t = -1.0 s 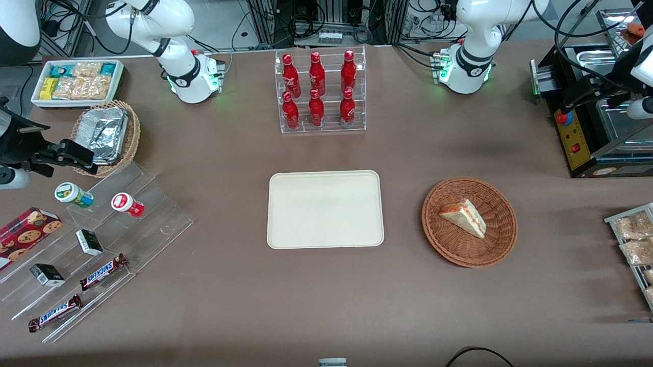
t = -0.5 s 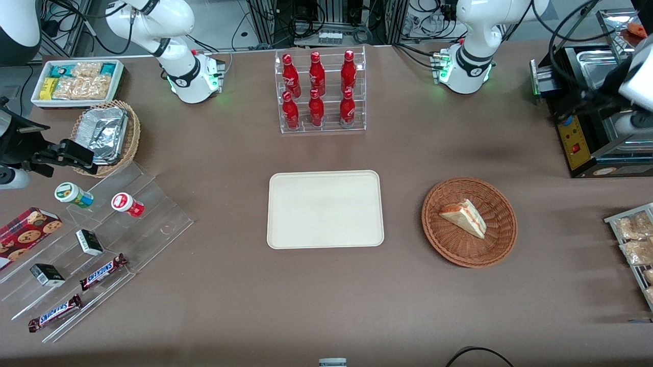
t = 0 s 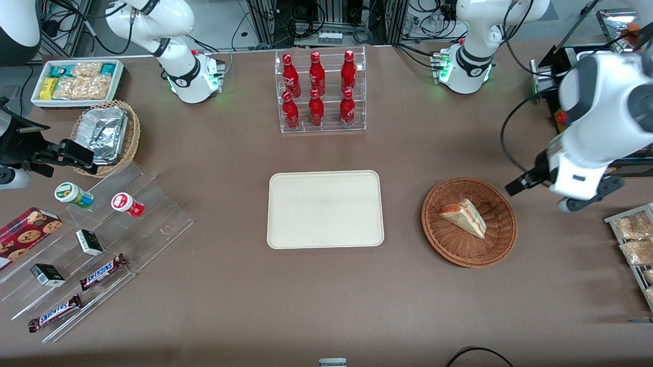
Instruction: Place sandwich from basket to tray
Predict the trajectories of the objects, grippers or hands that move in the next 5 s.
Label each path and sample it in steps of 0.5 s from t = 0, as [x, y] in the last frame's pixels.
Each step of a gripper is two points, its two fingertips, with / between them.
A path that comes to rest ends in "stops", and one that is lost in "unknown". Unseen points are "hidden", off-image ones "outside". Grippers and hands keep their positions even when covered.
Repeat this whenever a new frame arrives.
triangular sandwich: [464, 217] [464, 217] [464, 217] [464, 217] [470, 211] [434, 194] [361, 194] [325, 203] stops
gripper: [511, 191]/[540, 175] [477, 215]/[495, 193] [464, 221]/[477, 199] [460, 219]/[471, 202] [467, 212]/[471, 206] [432, 177]/[437, 174] [348, 178]/[352, 177] [319, 187]/[324, 187] [321, 195]/[325, 195] [313, 198]/[332, 197] [341, 174]/[374, 164]

